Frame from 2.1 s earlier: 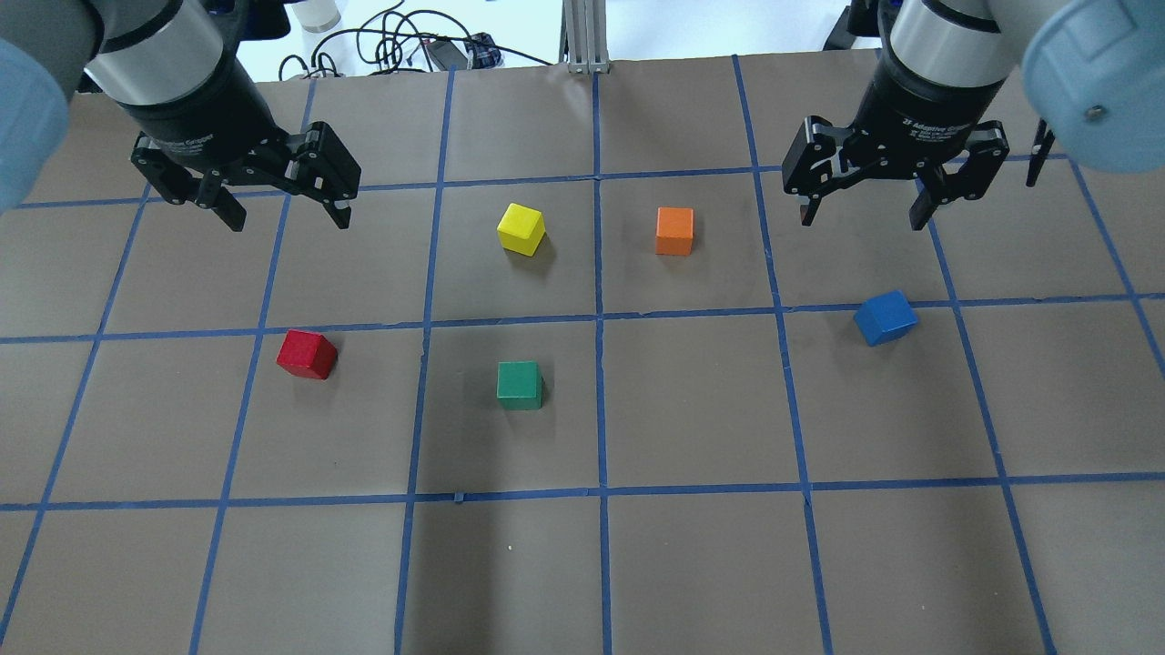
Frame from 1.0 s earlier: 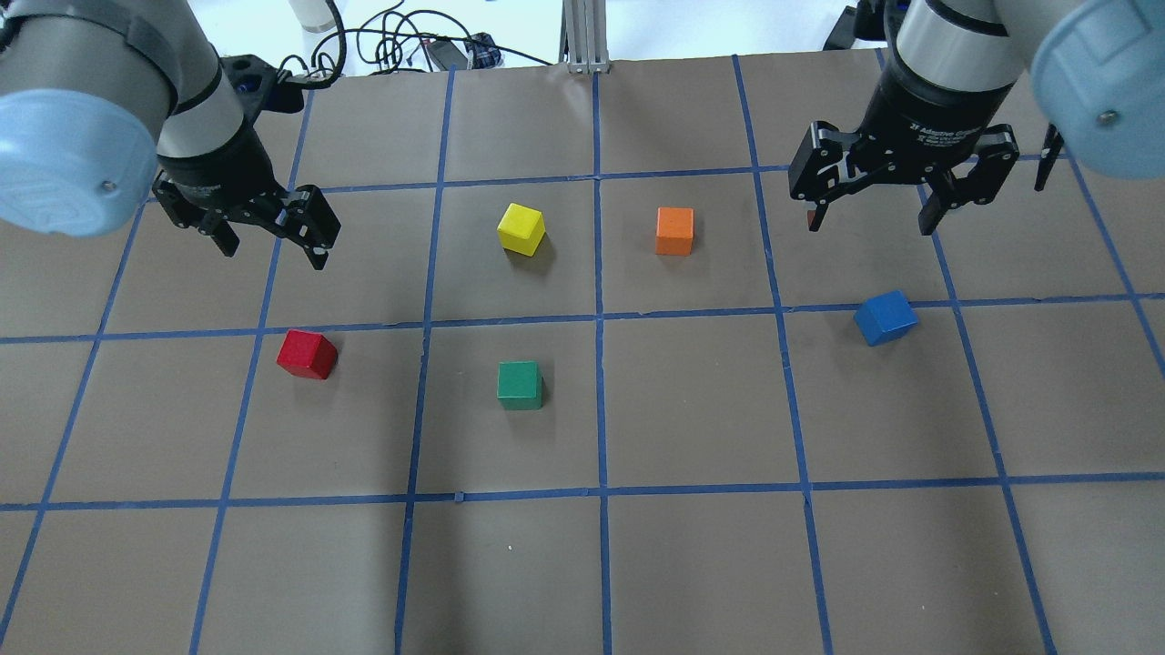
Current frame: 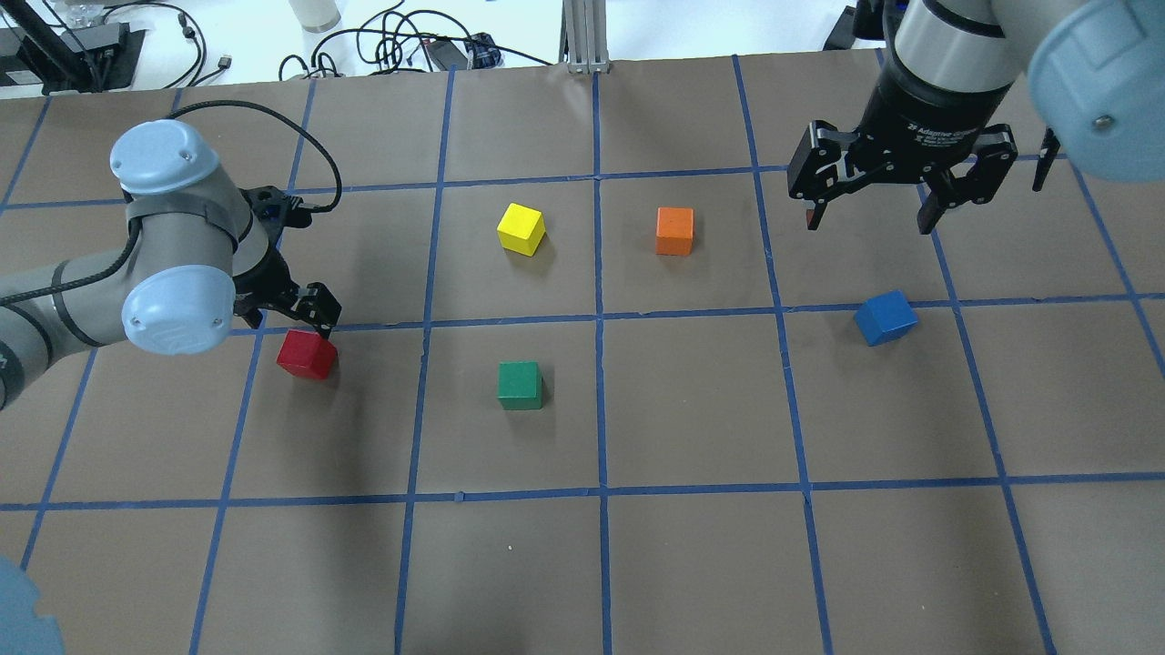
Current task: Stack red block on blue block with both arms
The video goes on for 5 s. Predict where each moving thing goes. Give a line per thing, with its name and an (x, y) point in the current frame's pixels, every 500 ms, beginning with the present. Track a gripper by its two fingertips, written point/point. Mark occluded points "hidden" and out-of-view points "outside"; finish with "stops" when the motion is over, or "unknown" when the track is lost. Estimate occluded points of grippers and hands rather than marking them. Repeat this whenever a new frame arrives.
red block: (308, 355) (308, 355) (321, 331) (375, 266) (525, 270) (582, 295) (595, 308) stops
robot's left gripper: (261, 324)/(325, 332) (274, 346)/(333, 352) (288, 333)/(323, 337) (354, 261)/(392, 265) (505, 260)/(544, 259) (567, 291)/(605, 291) (577, 304)/(614, 304) (524, 245)/(591, 243) (368, 195)/(447, 204) (273, 196)/(366, 200) (284, 207)/(378, 205)
robot's right gripper: (815, 222)/(916, 227) (815, 220)/(916, 225) (814, 219)/(916, 224) (815, 219)/(917, 224) (816, 219)/(917, 224) (816, 220)/(918, 224) (816, 219)/(917, 224) (811, 198)/(911, 202) (791, 204)/(883, 208) (714, 204)/(794, 210) (622, 240)/(695, 248)

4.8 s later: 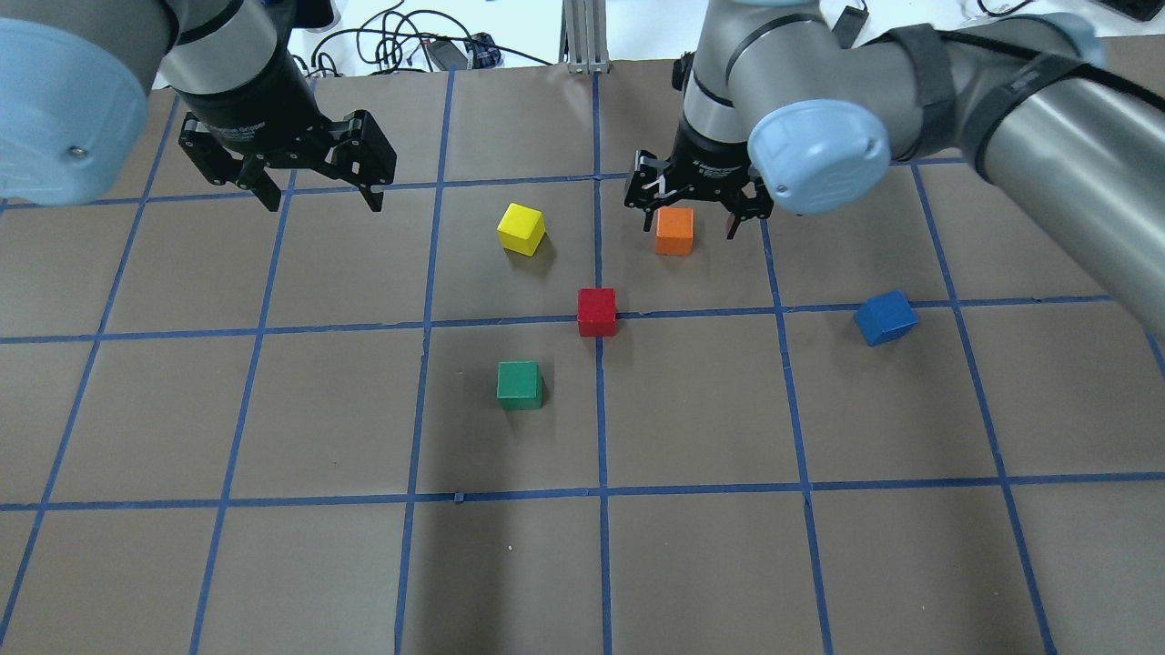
red block: (597, 311) (597, 311) (597, 311) (598, 311) (600, 311) (615, 286) (697, 245) (821, 254) (896, 271) (895, 284) (894, 286)
robot's right gripper: (649, 226)/(724, 234) (590, 261)/(660, 269) (569, 287)/(634, 293) (569, 304)/(632, 310) (580, 313)/(625, 316) (591, 292)/(629, 296) (677, 245)/(718, 252) (800, 253)/(845, 254) (873, 276)/(914, 270) (876, 291)/(914, 282) (876, 293)/(914, 284)

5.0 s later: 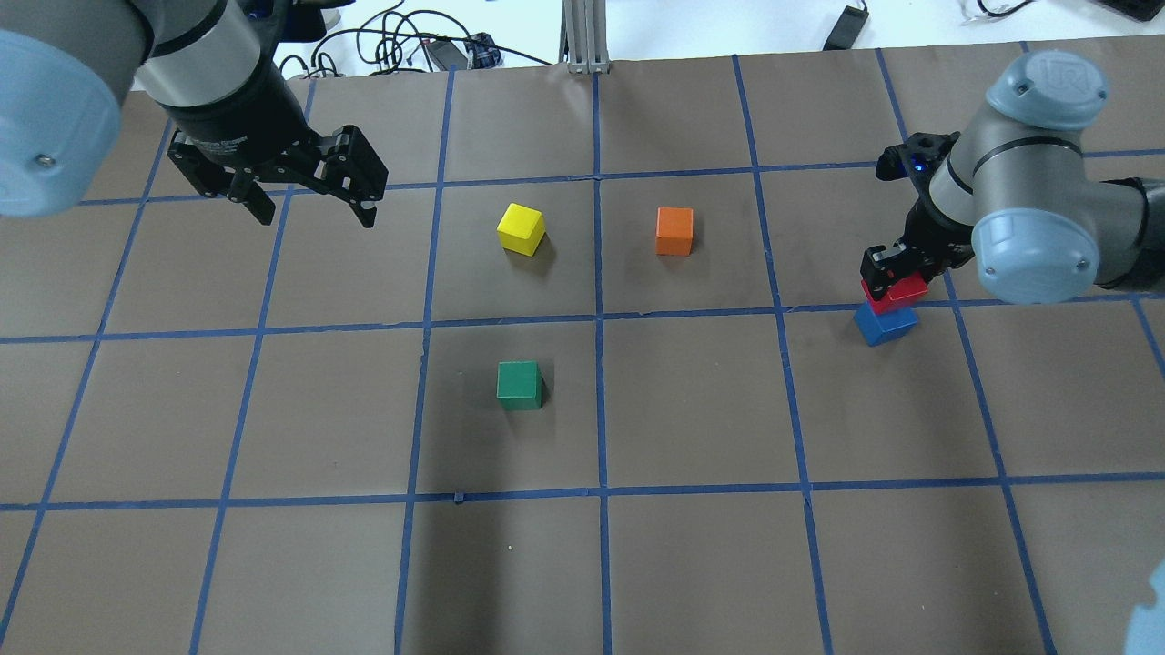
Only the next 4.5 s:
robot's right gripper: (875, 293)/(913, 284) (882, 295)/(920, 285) (883, 300)/(920, 290) (882, 302)/(919, 292) (883, 303)/(920, 292) (882, 308)/(941, 290) (894, 288)/(962, 270) (926, 224)/(1011, 213) (844, 214)/(941, 210) (811, 219)/(909, 218)

